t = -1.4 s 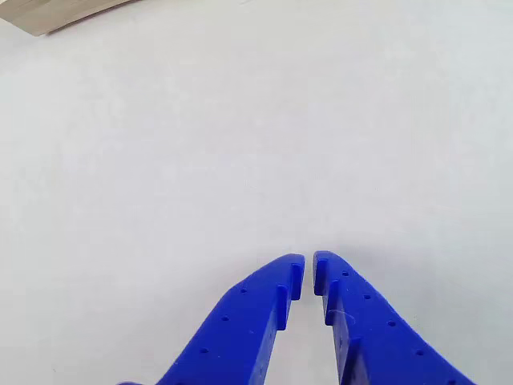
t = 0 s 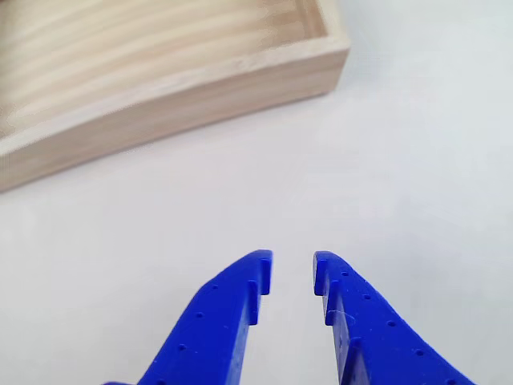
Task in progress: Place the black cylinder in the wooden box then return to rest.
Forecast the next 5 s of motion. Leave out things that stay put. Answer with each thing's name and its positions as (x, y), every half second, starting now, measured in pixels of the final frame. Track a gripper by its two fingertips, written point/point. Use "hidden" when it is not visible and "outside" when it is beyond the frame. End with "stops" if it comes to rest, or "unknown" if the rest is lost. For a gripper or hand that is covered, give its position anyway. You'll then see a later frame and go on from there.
black cylinder: hidden hidden (262, 134) (245, 159) (224, 189) (209, 219) (221, 242) (232, 266) (242, 285) (245, 286) (248, 287)
blue gripper: (267, 253)/(319, 255) (220, 252)/(319, 255) (174, 250)/(319, 255) (154, 250)/(319, 255) (140, 251)/(319, 255) (132, 252)/(319, 255) (143, 251)/(319, 255) (154, 250)/(320, 255) (163, 249)/(320, 255) (167, 249)/(321, 255) (169, 249)/(321, 255)

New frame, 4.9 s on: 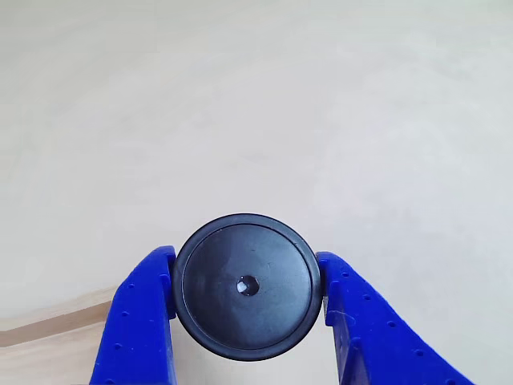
black cylinder: (248, 287) (248, 287) (248, 287) (248, 286) (248, 286) (243, 287) (236, 288) (195, 292) (214, 239) (241, 96) (241, 6)
blue gripper: (169, 249)/(321, 255) (169, 249)/(321, 255) (169, 249)/(321, 255) (169, 249)/(321, 255) (169, 249)/(321, 255) (163, 249)/(320, 255) (132, 251)/(319, 255) (113, 252)/(319, 255) (128, 251)/(319, 255) (184, 249)/(319, 255) (296, 257)/(319, 255)

